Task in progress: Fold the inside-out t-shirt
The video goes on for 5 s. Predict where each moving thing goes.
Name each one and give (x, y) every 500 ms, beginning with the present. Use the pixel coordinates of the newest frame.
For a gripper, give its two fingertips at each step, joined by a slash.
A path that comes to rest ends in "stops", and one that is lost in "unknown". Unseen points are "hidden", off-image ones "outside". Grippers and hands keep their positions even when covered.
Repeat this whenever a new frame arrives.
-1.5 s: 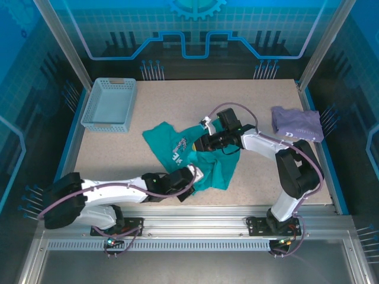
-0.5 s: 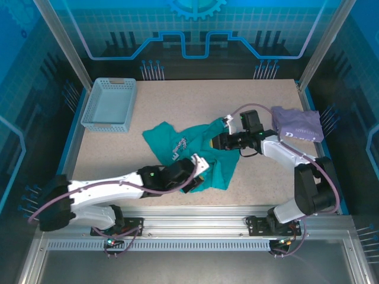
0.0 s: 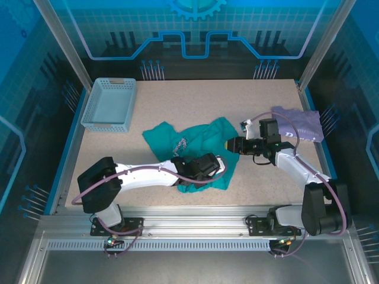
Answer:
teal t-shirt: (195, 153) (195, 153) (195, 153) (195, 152) (195, 151) (186, 152) (175, 153) stops
robot's left gripper: (203, 167)/(206, 176) (203, 166)/(203, 167) (192, 157)/(192, 157) (177, 145)/(177, 145) (168, 138)/(168, 138) (113, 80)/(113, 80) (120, 117)/(120, 117) (123, 127)/(124, 126) stops
robot's right gripper: (225, 145)/(229, 146) (225, 146)/(229, 147) (214, 154)/(221, 152) (206, 153)/(212, 150) (209, 152)/(209, 152) (247, 101)/(247, 101) (229, 149)/(229, 149) (225, 154)/(232, 151) (221, 161)/(230, 158) (227, 170)/(233, 168) (234, 150)/(234, 150)

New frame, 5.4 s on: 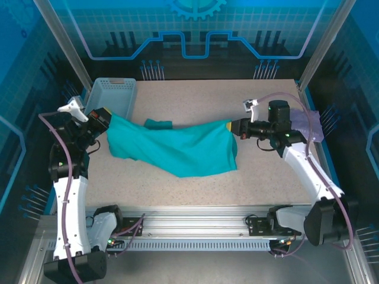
teal t-shirt: (175, 144) (174, 132) (169, 125) (173, 133) (184, 122) (181, 107) (186, 139) (188, 146) stops
robot's left gripper: (107, 110)/(108, 110) (112, 117)/(112, 117) (67, 75)/(68, 75) (74, 55)/(75, 55) (117, 58)/(118, 58) (80, 62)/(80, 62) (71, 39)/(72, 39) (145, 62)/(148, 61) (148, 86)/(156, 82) (152, 151)/(162, 146) (153, 162)/(163, 157)
robot's right gripper: (227, 125)/(228, 125) (226, 132)/(227, 132) (280, 93)/(280, 93) (286, 89)/(286, 89) (265, 83)/(265, 83) (304, 92)/(305, 92) (314, 85)/(314, 85) (255, 79)/(259, 78) (244, 98)/(252, 97) (247, 152)/(256, 154) (257, 168)/(267, 172)

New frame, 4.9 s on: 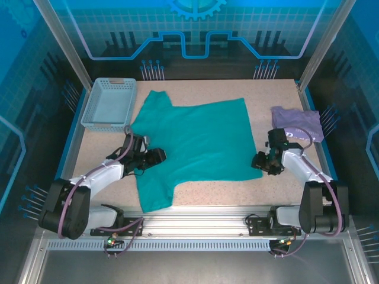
teal t-shirt: (188, 147) (188, 147) (188, 147) (188, 147) (188, 147) (188, 147) (188, 147) (189, 146) (189, 137) (189, 135) (189, 133)
robot's left gripper: (154, 161)/(164, 157) (149, 164)/(159, 159) (149, 164)/(159, 159) (148, 163)/(158, 158) (140, 186)/(151, 178) (138, 209)/(148, 203) (145, 207)/(148, 206) (144, 198)/(144, 198) (141, 169)/(141, 168) (141, 153)/(141, 153) (142, 141)/(142, 141)
robot's right gripper: (255, 166)/(265, 170) (254, 175)/(262, 181) (255, 170)/(260, 174) (259, 170)/(259, 170) (257, 166)/(257, 166) (258, 164)/(258, 164) (258, 165)/(258, 165) (262, 165)/(262, 166) (260, 155)/(260, 155) (254, 146)/(254, 146) (251, 137)/(251, 137)

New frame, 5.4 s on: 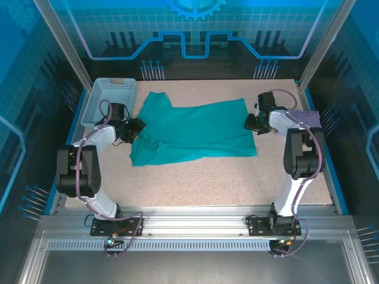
teal t-shirt: (189, 131) (189, 130) (188, 129) (188, 128) (196, 136) (202, 141) stops
robot's left gripper: (137, 135)/(143, 128) (144, 153)/(152, 145) (144, 160)/(152, 154) (143, 160)/(152, 154) (145, 163)/(154, 157) (149, 164)/(157, 159) (153, 169)/(156, 166) (152, 170)/(155, 167) (152, 170)/(155, 167) stops
robot's right gripper: (247, 127)/(254, 128) (238, 143)/(244, 144) (242, 133)/(248, 134) (243, 137)/(249, 138) (251, 153)/(255, 154) (235, 152)/(242, 152) (174, 153)/(182, 146) (174, 149)/(175, 148) (189, 141)/(196, 139) (163, 150)/(167, 148) (171, 135)/(176, 134)

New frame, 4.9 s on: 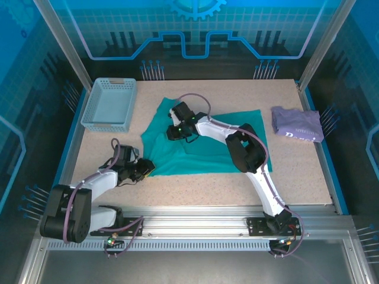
teal t-shirt: (203, 141) (201, 142) (200, 146) (199, 151) (198, 157) stops
robot's left gripper: (150, 171)/(154, 168) (147, 161)/(154, 156) (156, 161)/(163, 155) (148, 169)/(156, 163) (155, 129)/(164, 122) (154, 121)/(164, 115) (154, 117)/(163, 111) (154, 110)/(164, 106) (157, 114)/(163, 112) (162, 114)/(162, 114) (158, 109)/(158, 109)
robot's right gripper: (169, 137)/(172, 136) (218, 134)/(226, 134) (250, 159)/(257, 163) (257, 163)/(265, 169) (257, 121)/(266, 126) (256, 124)/(259, 125) (256, 124)/(256, 124) (257, 121)/(257, 121) (256, 121)/(256, 121) (256, 121)/(256, 121) (260, 116)/(260, 116)

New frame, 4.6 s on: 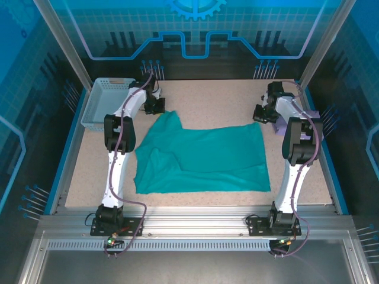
teal t-shirt: (198, 157) (200, 159) (201, 161) (202, 164) stops
robot's left gripper: (162, 113)/(162, 113) (157, 104)/(157, 104) (151, 125)/(151, 125) (146, 141)/(146, 141) (148, 166)/(148, 165) (146, 161)/(153, 158) (161, 150)/(169, 149) (170, 166)/(174, 166) (159, 160)/(167, 158) (165, 160)/(172, 159) (167, 173)/(175, 172)
robot's right gripper: (256, 121)/(256, 121) (261, 116)/(261, 116) (266, 133)/(266, 133) (266, 149)/(267, 149) (264, 154)/(271, 156) (240, 148)/(249, 148) (236, 149)/(245, 148) (236, 149)/(245, 148) (224, 150)/(232, 149) (212, 151)/(220, 148) (216, 153)/(224, 151)

